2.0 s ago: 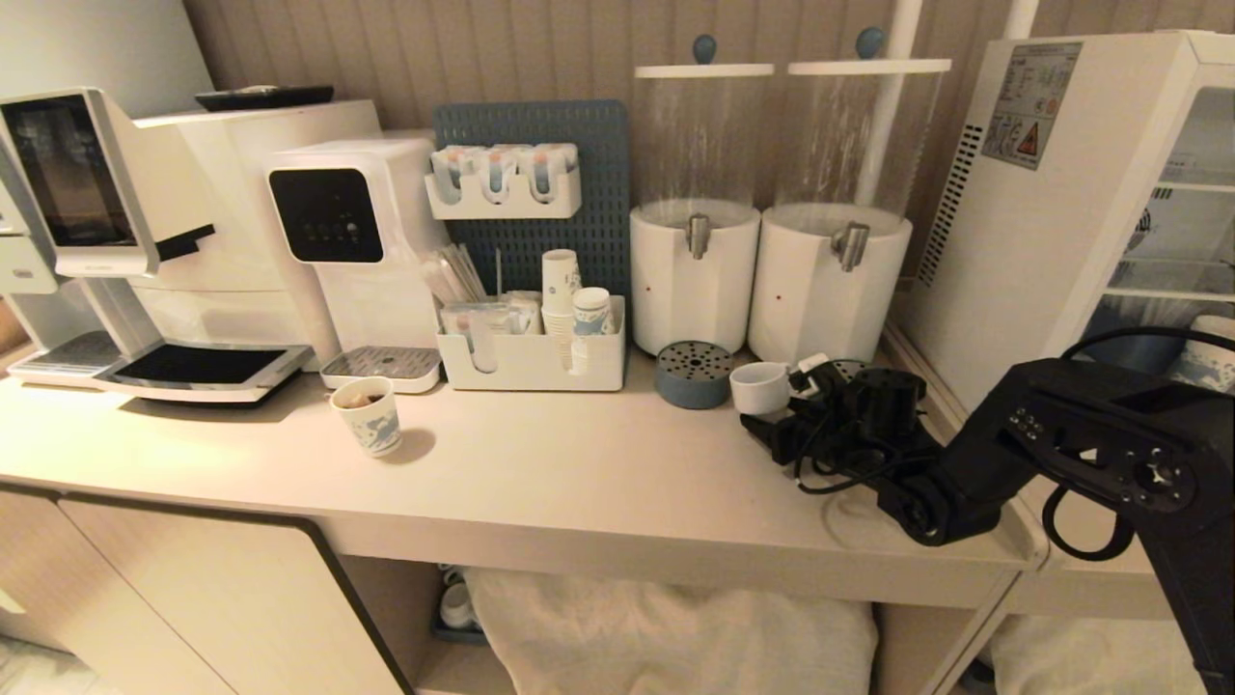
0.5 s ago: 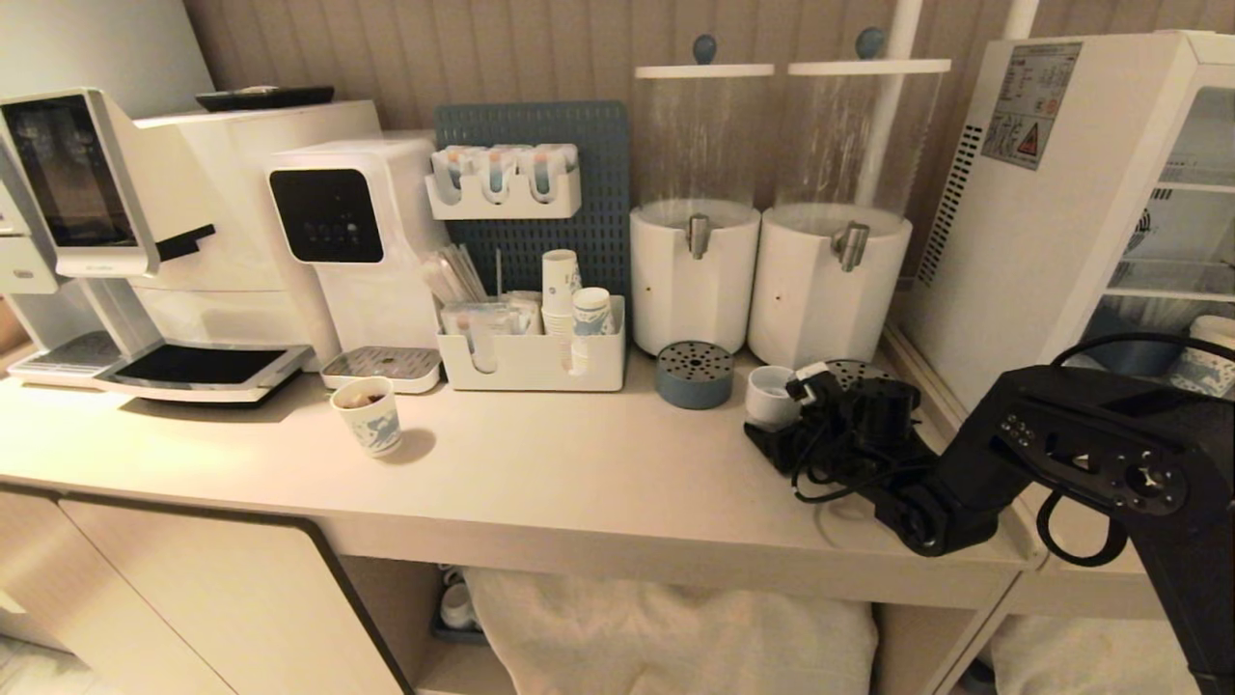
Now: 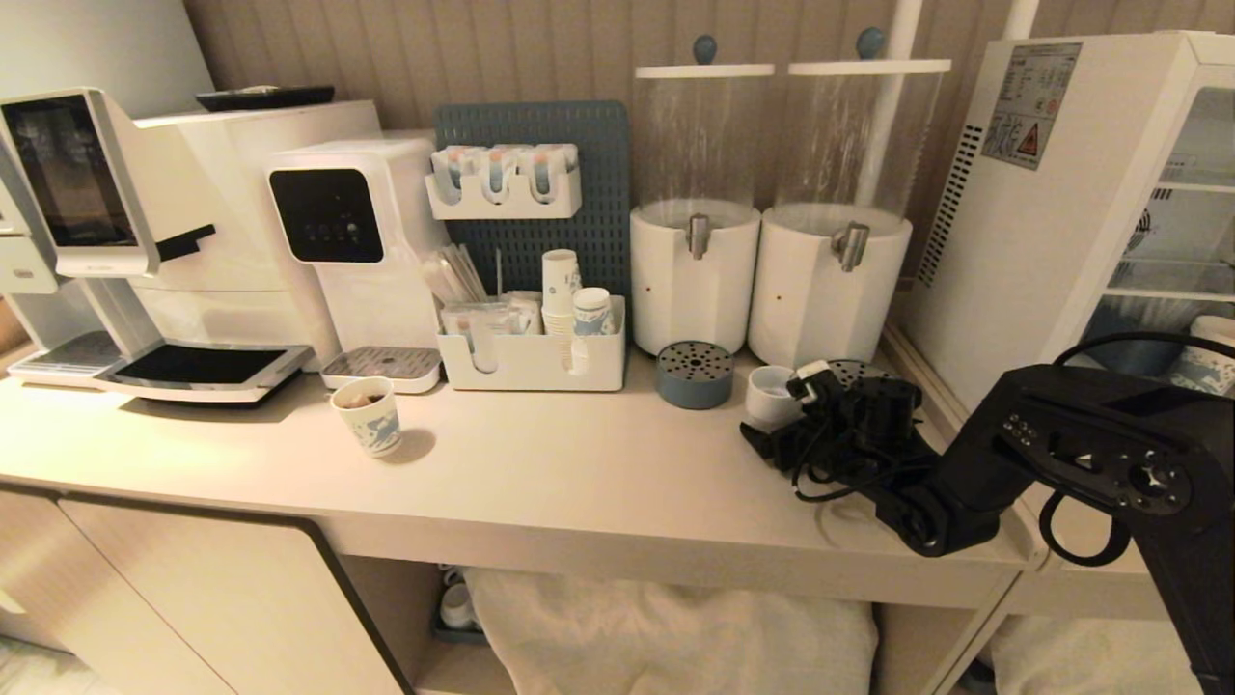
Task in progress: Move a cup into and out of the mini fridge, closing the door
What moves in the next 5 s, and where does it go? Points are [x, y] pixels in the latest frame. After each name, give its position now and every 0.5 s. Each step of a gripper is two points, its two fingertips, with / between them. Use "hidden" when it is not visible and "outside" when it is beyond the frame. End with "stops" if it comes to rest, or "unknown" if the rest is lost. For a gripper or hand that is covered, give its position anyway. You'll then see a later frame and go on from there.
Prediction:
white ceramic cup: [772, 396] [772, 395] [772, 394] [772, 394] [773, 393] [782, 392] [797, 392] hidden hidden hidden hidden
robot's right gripper: [747, 437]/[803, 413] [745, 429]/[803, 405] [746, 424]/[805, 400] [745, 421]/[805, 397] [752, 418]/[798, 400] [756, 421]/[799, 403] [784, 419]/[831, 399] [865, 408]/[924, 384] [1151, 415]/outside [1064, 329]/outside outside

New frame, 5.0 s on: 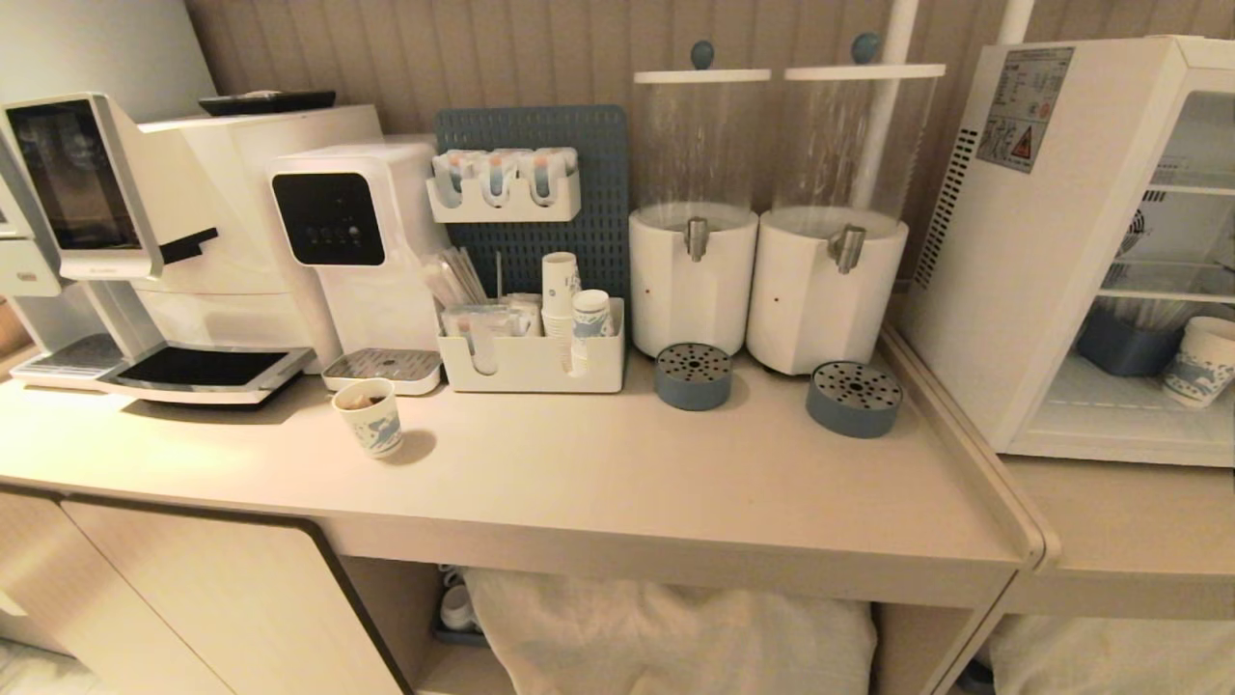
robot's right gripper: outside outside outside outside outside outside outside outside outside [1189, 364]/outside [927, 368]/[973, 351]

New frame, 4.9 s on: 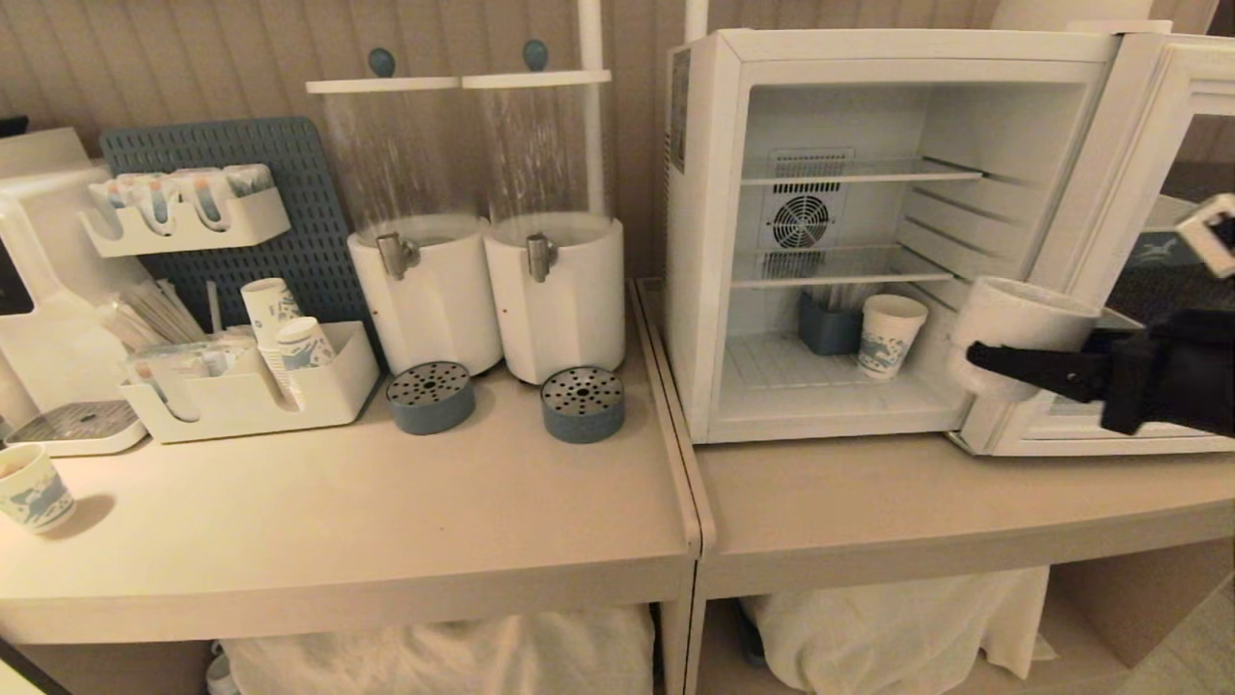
white ceramic cup: [1021, 340] [908, 346] [841, 353] [818, 360] [801, 361] [791, 357] [781, 355] stops
robot's right gripper: [966, 368]/[1012, 350] [865, 365]/[915, 352] [815, 378]/[866, 364] [796, 382]/[845, 369] [776, 386]/[824, 373] [761, 392]/[808, 379] [750, 403]/[795, 390] [746, 409]/[791, 396] [746, 413]/[783, 401] [751, 415]/[788, 404] [752, 420]/[793, 408]

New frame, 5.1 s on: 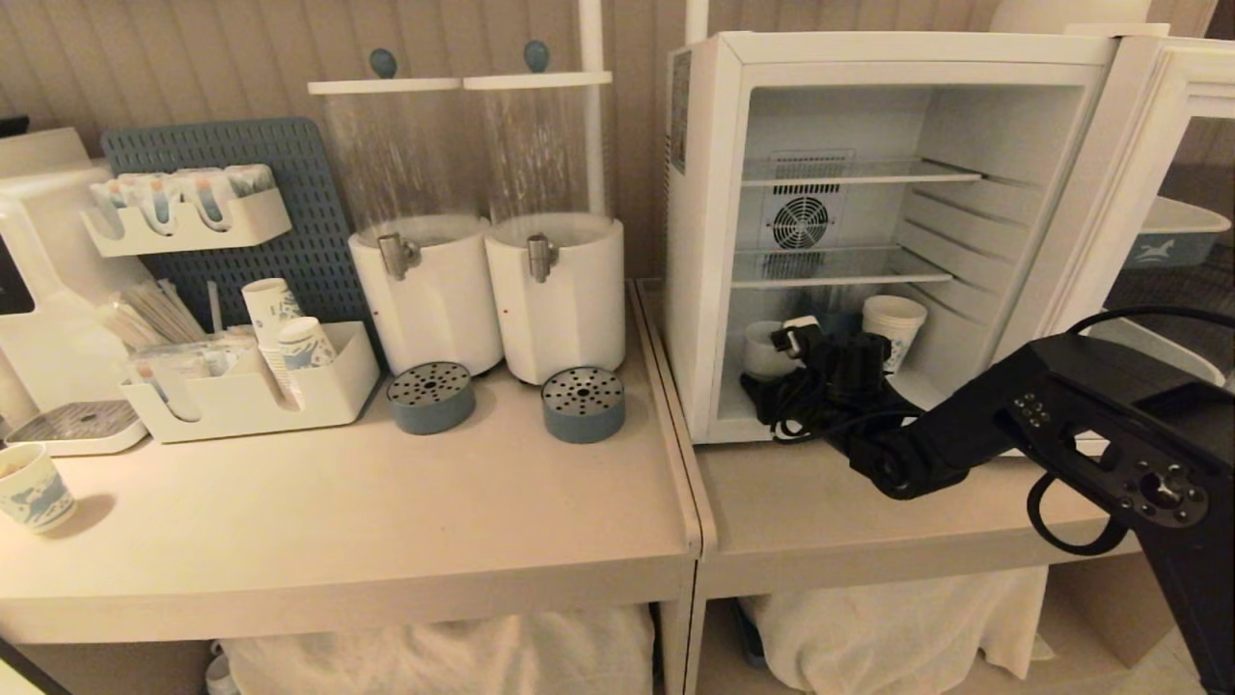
robot's right gripper: [755, 421]/[794, 409] [758, 423]/[798, 412] [759, 421]/[801, 409] [760, 421]/[804, 409] [763, 419]/[809, 406] [766, 414]/[819, 399] [772, 411]/[829, 396] [767, 409]/[826, 393] [750, 405]/[807, 389] stops

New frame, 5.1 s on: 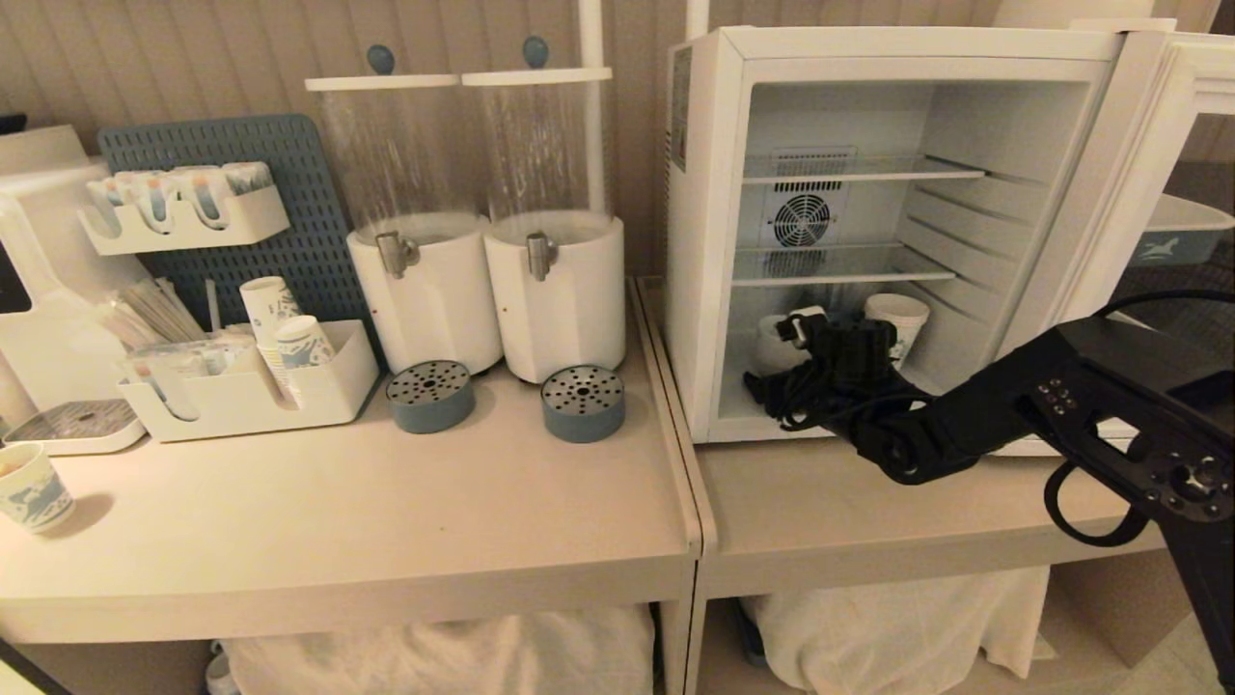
robot's right gripper: [753, 404]/[811, 388] [759, 402]/[820, 385] [762, 398]/[828, 380] [769, 404]/[839, 384] [786, 408]/[861, 387] [823, 413]/[907, 389] [956, 401]/[1025, 386] outside outside outside outside

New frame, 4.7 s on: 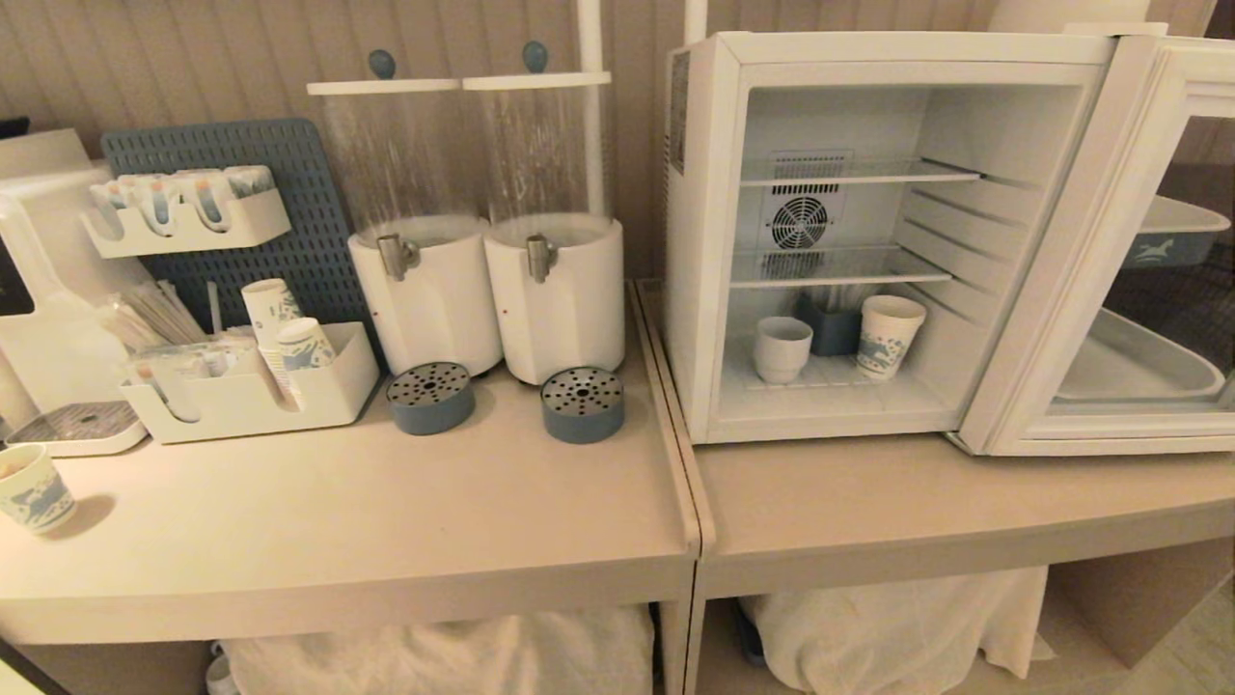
white ceramic cup: [783, 347] [783, 347] [772, 349] [756, 351] [685, 353] [597, 358] [543, 362] [497, 367] [496, 365] [596, 358] [703, 354]

